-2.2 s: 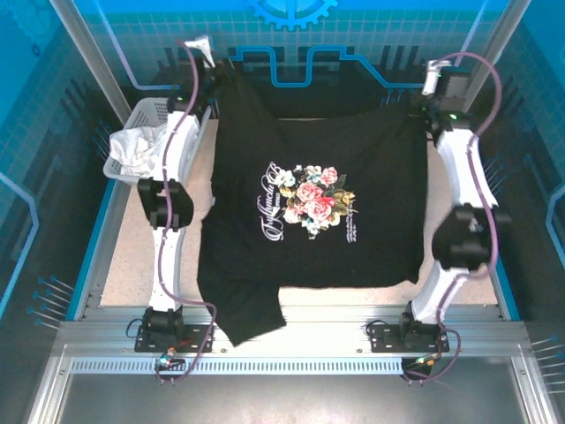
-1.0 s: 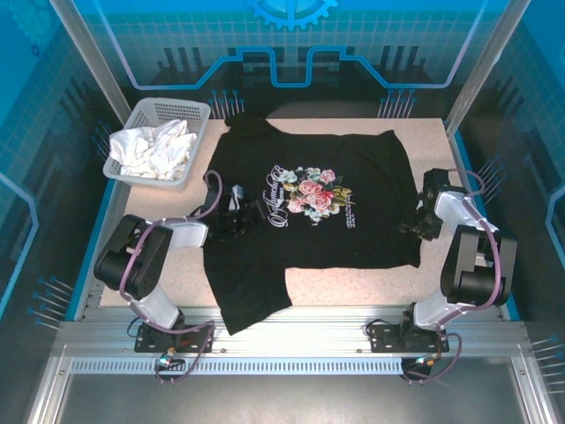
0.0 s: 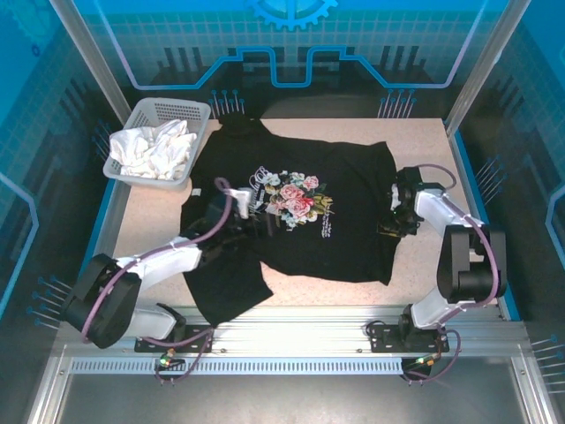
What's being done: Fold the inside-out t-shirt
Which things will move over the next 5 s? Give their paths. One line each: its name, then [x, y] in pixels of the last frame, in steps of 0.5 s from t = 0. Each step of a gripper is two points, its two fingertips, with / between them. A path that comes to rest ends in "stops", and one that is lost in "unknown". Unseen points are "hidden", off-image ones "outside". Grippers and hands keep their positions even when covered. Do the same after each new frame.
robot's left gripper: [256, 218]/[275, 219] [347, 269]/[351, 290] [357, 273]/[358, 280] [351, 262]/[352, 264] [343, 257]/[343, 257] [339, 246]/[339, 246] stops
robot's right gripper: [382, 231]/[389, 233] [382, 231]/[392, 235] [383, 237]/[392, 243] [377, 261]/[387, 266] [372, 234]/[373, 234] [358, 222]/[369, 223] [358, 241]/[372, 241] [366, 236]/[376, 235] [370, 236]/[373, 236] [361, 242]/[373, 242] [370, 241]/[372, 241]

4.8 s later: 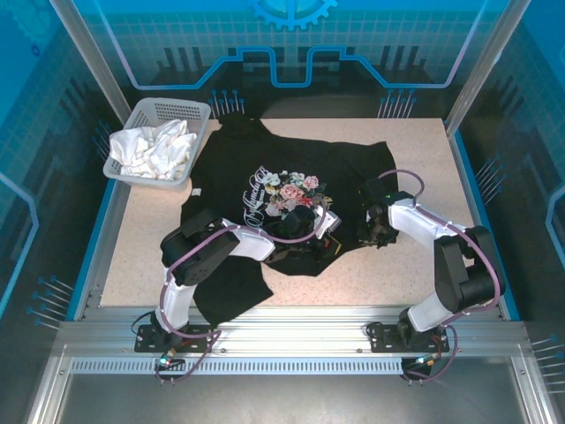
robot's left gripper: [339, 246]/[339, 246] [340, 245]/[340, 245] [340, 242]/[341, 242] [340, 241]/[341, 242] [340, 242]/[341, 242] [341, 242]/[341, 242] [341, 242]/[341, 242] [341, 243]/[341, 243] [334, 241]/[340, 247] [258, 238]/[274, 239] [258, 227]/[273, 225]
robot's right gripper: [366, 242]/[373, 242] [373, 232]/[373, 232] [357, 215]/[358, 215] [372, 221]/[376, 222] [366, 227]/[377, 228] [363, 228]/[374, 227] [367, 224]/[368, 224] [368, 217]/[369, 217] [376, 217]/[376, 217] [381, 208]/[381, 208] [383, 208]/[383, 208]

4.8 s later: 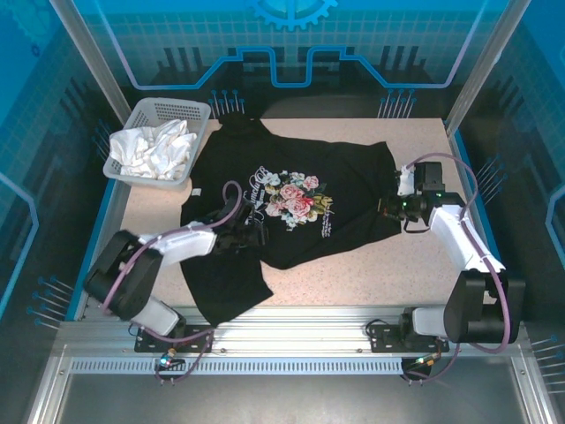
black floral t-shirt: [277, 208] [281, 203] [285, 198] [287, 196] [287, 196] [288, 191] [295, 168] [303, 173] [318, 210] [308, 176] [301, 200]
robot's left gripper: [246, 238]/[262, 236] [282, 205]/[296, 203] [252, 239]/[271, 240] [236, 281]/[255, 285] [243, 286]/[251, 288] [240, 264]/[241, 264] [218, 144]/[219, 144] [125, 121]/[125, 122] [203, 66]/[204, 66] [199, 56]/[200, 56] [65, 72]/[65, 73]
robot's right gripper: [382, 207]/[382, 207] [387, 206]/[387, 206] [388, 207]/[389, 207] [387, 207]/[387, 207] [386, 210]/[386, 210] [387, 207]/[387, 207] [412, 130]/[413, 130] [501, 126]/[501, 126] [448, 93]/[449, 93] [438, 89]/[438, 89] [538, 108]/[538, 108]

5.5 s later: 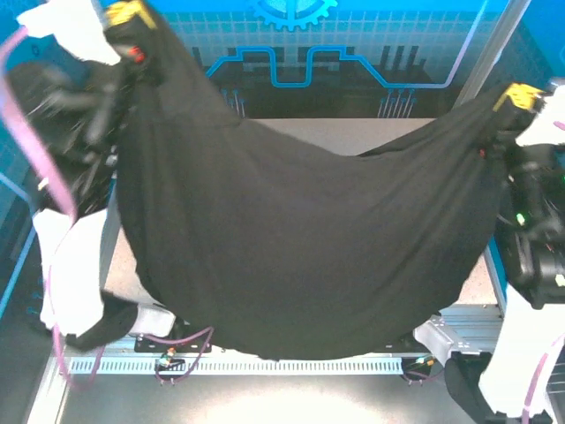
black floral t-shirt: [295, 224] [296, 212] [298, 200] [298, 200] [298, 200] [298, 200] [298, 200] [298, 200] [298, 200] [298, 200] [300, 191]
robot's left gripper: [138, 2]/[139, 2] [244, 85]/[248, 85] [232, 127]/[252, 123] [233, 216]/[252, 208] [236, 229]/[255, 222] [236, 230]/[256, 224] [222, 257]/[242, 251] [207, 300]/[228, 294] [215, 304]/[225, 302] [224, 298]/[224, 298] [219, 238]/[220, 238]
robot's right gripper: [515, 86]/[516, 86] [403, 111]/[403, 111] [381, 144]/[396, 144] [391, 207]/[408, 214] [413, 245]/[428, 255] [414, 250]/[423, 256] [412, 245]/[413, 246] [409, 233]/[410, 233] [407, 232]/[407, 232] [407, 237]/[407, 237] [414, 226]/[415, 226]

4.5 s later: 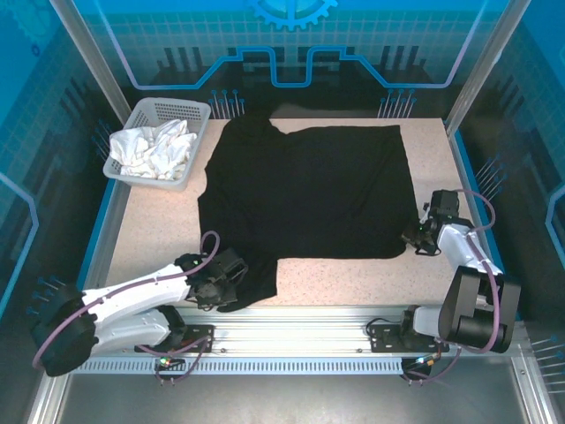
black floral t-shirt: [298, 200] [300, 191] [302, 178] [304, 175] stops
robot's left gripper: [224, 298]/[224, 298] [219, 239]/[220, 239] [220, 199]/[221, 199] [219, 174]/[219, 174] [227, 152]/[232, 150] [218, 184]/[234, 176] [229, 204]/[243, 197] [229, 211]/[243, 203] stops
robot's right gripper: [407, 237]/[407, 237] [414, 226]/[415, 227] [415, 200]/[416, 201] [410, 191]/[413, 192] [404, 172]/[412, 178] [398, 182]/[409, 189] [383, 184]/[392, 190] [394, 162]/[399, 167] [355, 189]/[366, 194] [349, 192]/[359, 198] [349, 177]/[358, 182]

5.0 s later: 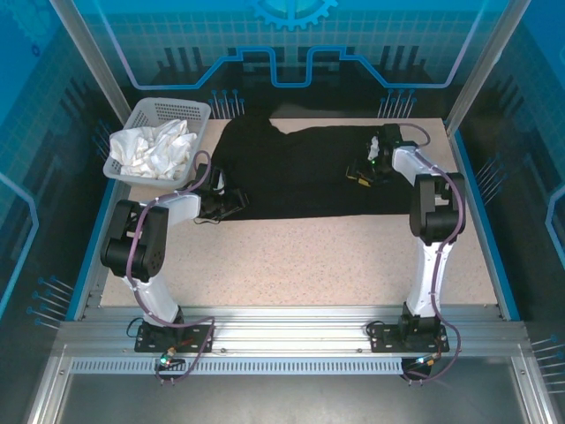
black floral t-shirt: [305, 171] [305, 171] [306, 174] [308, 187] [310, 201] stops
robot's left gripper: [228, 210]/[243, 203] [228, 211]/[243, 203] [229, 211]/[244, 204] [231, 249]/[247, 244] [214, 243]/[228, 234] [213, 246]/[226, 238] [213, 246]/[226, 237] [213, 245]/[226, 236] [221, 215]/[235, 207] [231, 205]/[244, 197] [237, 199]/[249, 191]
robot's right gripper: [349, 176]/[358, 181] [357, 178]/[366, 183] [390, 208]/[401, 212] [402, 240]/[414, 245] [279, 225]/[291, 214] [250, 236]/[256, 225] [265, 211]/[265, 211] [302, 187]/[312, 187] [305, 203]/[316, 202] [306, 207]/[317, 206] [308, 207]/[319, 206]

